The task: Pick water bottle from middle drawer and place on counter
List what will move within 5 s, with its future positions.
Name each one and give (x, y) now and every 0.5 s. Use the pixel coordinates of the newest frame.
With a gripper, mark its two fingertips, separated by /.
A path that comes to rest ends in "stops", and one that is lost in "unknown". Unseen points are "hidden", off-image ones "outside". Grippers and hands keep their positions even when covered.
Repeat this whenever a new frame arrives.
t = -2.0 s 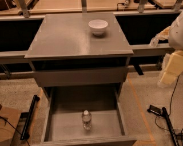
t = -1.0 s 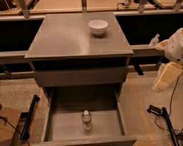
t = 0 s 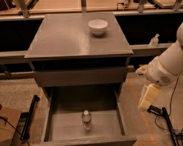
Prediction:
clear plastic water bottle: (87, 120) (87, 120) (87, 120) (87, 120) (87, 120) (87, 120) (87, 120) (87, 120) (86, 120) (87, 116) (90, 106)
robot gripper with yellow fingers: (141, 109)/(136, 72) (126, 115)/(124, 81) (111, 121)/(112, 90) (102, 121)/(105, 92) (92, 121)/(98, 94) (86, 121)/(92, 96) (85, 122)/(91, 99) (84, 124)/(90, 104) (83, 122)/(88, 108) (83, 116)/(87, 107) (87, 106)/(91, 98)

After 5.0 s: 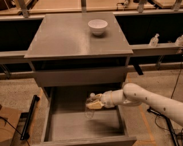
clear plastic water bottle: (90, 106) (95, 92) (96, 87) (101, 86) (105, 77) (109, 65) (112, 57) (113, 37) (113, 16) (101, 14) (89, 11)
robot gripper with yellow fingers: (87, 106)/(91, 98) (92, 91)/(97, 82) (93, 87)/(99, 77) (98, 85)/(104, 76) (102, 77)/(108, 67) (105, 66)/(111, 54) (108, 58)/(115, 45) (108, 39)/(115, 24) (108, 20)/(115, 3) (97, 17)/(103, 2) (85, 14)/(91, 1)

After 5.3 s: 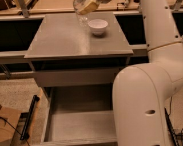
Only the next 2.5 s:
clear plastic water bottle: (81, 10) (82, 8) (81, 9) (82, 17) (81, 23) (81, 29)
robot gripper with yellow fingers: (78, 12)/(83, 0) (78, 11)/(83, 0) (78, 14)/(83, 1) (78, 22)/(82, 8) (78, 28)/(80, 14) (78, 35)/(79, 20)

